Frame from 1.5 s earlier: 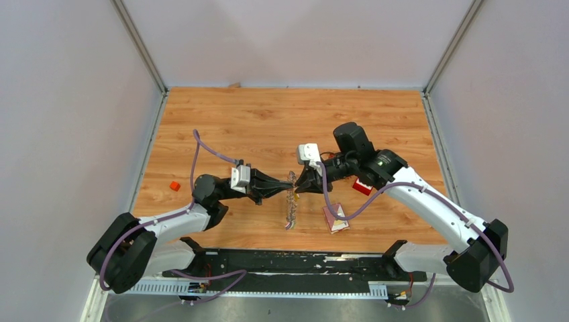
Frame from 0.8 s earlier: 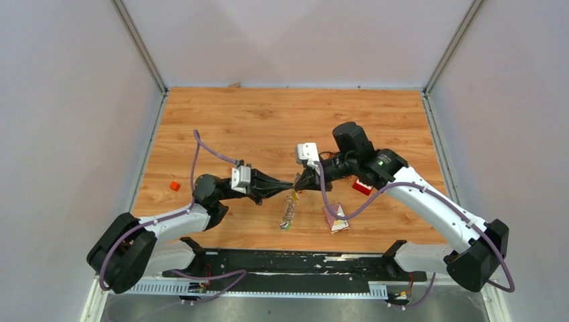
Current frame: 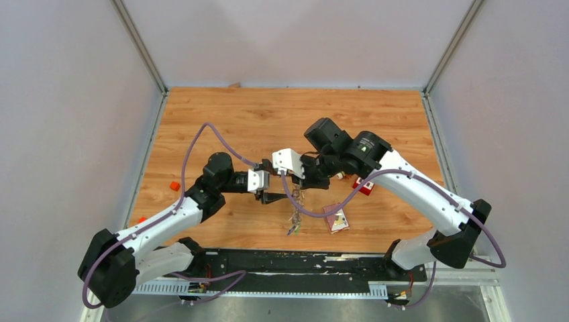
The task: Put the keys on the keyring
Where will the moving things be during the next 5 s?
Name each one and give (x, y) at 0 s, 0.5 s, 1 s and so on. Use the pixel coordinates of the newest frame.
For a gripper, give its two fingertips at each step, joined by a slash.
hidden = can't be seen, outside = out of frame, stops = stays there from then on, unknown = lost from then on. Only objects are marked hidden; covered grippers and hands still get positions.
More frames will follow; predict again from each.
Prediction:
robot's left gripper: (293, 177)/(293, 195) (294, 180)/(294, 192) (296, 185)/(296, 191) (297, 186)/(296, 190) (297, 189)/(297, 189) (295, 190)/(295, 190) stops

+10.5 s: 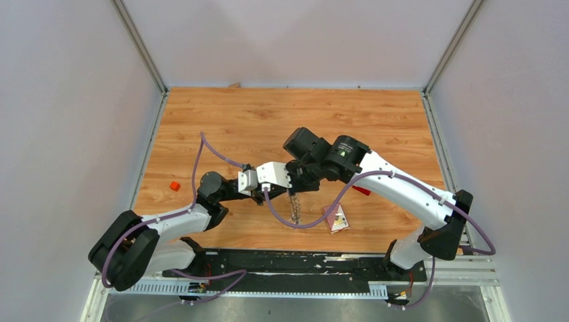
robot's right gripper: (296, 187)/(296, 186) (296, 187)/(296, 186) (297, 189)/(296, 175) (302, 189)/(300, 174) (296, 192)/(295, 185) (296, 192)/(296, 191) (295, 193)/(295, 193) (294, 195)/(294, 195) (293, 198)/(292, 196) (300, 197)/(298, 188) (297, 196)/(295, 186)

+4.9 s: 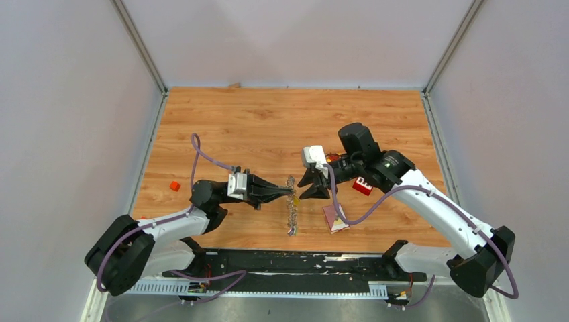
robot's left gripper: (292, 191)/(292, 191) (293, 190)/(293, 190) (293, 190)/(293, 190) (294, 179)/(294, 188) (295, 182)/(295, 189) (296, 183)/(296, 189) (297, 187)/(297, 188) stops
robot's right gripper: (299, 197)/(297, 188) (294, 194)/(293, 188) (293, 192)/(293, 192) (296, 189)/(296, 188) (302, 190)/(302, 189) (300, 188)/(300, 187) (300, 188)/(299, 188) (299, 189)/(298, 184) (308, 189)/(308, 171) (300, 191)/(298, 181) (298, 191)/(297, 188)

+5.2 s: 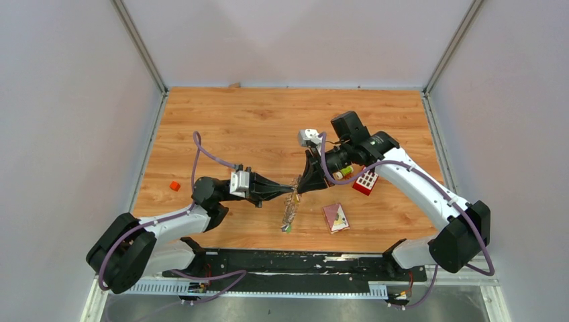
large metal keyring with keys: (291, 205) (291, 205) (292, 206) (290, 208) (292, 206) (292, 201) (291, 202) (294, 203) (302, 206) stops

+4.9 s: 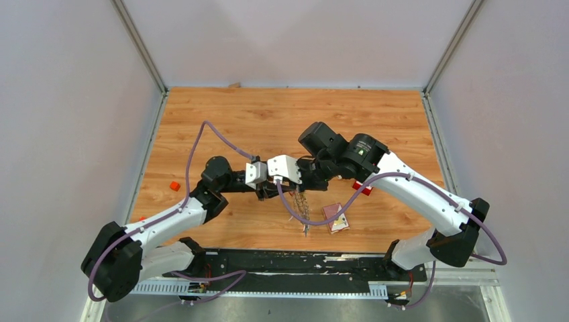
robot's left gripper: (296, 182)/(296, 188) (296, 182)/(296, 189) (297, 183)/(297, 189) (297, 185)/(297, 186) (297, 185)/(297, 185) (295, 179)/(296, 192) (292, 186)/(291, 198) (292, 192)/(291, 203) (294, 187)/(293, 199) (295, 187)/(294, 198) (297, 187)/(297, 194)

